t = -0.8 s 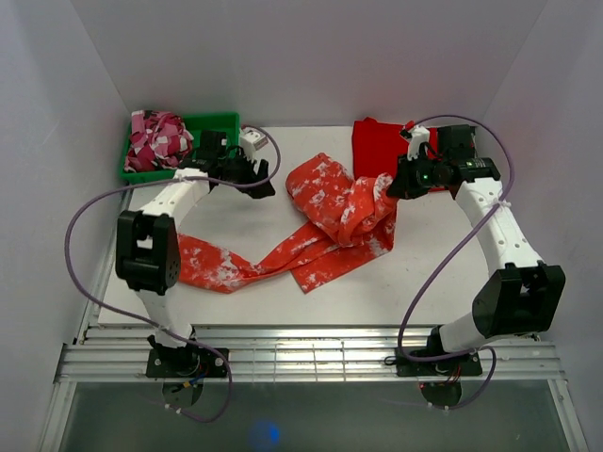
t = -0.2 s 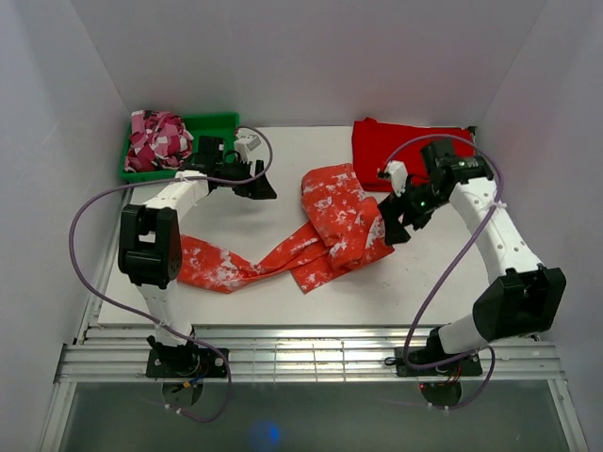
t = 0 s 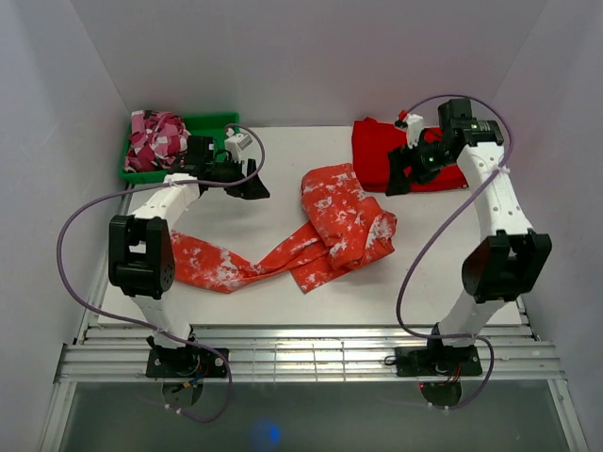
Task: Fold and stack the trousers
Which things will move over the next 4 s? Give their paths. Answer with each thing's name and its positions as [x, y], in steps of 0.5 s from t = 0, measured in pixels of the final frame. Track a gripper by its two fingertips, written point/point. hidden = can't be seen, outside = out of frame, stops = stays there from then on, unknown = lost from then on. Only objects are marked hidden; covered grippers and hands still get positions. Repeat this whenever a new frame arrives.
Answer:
red and white tie-dye trousers: [310, 235] [310, 235] [313, 231] [319, 211] [320, 205] [327, 231] [332, 252] [336, 256] [336, 255]
robot's left gripper: [257, 190]/[270, 195] [247, 191]/[262, 196] [249, 210]/[263, 212] [264, 204]/[274, 205] [287, 169]/[290, 169] [335, 209]/[336, 216] [323, 242]/[331, 252] [348, 230]/[356, 241] [370, 240]/[370, 240]
robot's right gripper: [385, 194]/[404, 183] [345, 191]/[363, 188] [340, 188]/[341, 188] [357, 112]/[358, 111] [354, 102]/[355, 101] [380, 158]/[381, 157] [439, 261]/[440, 260] [449, 272]/[450, 271] [451, 234]/[452, 233]

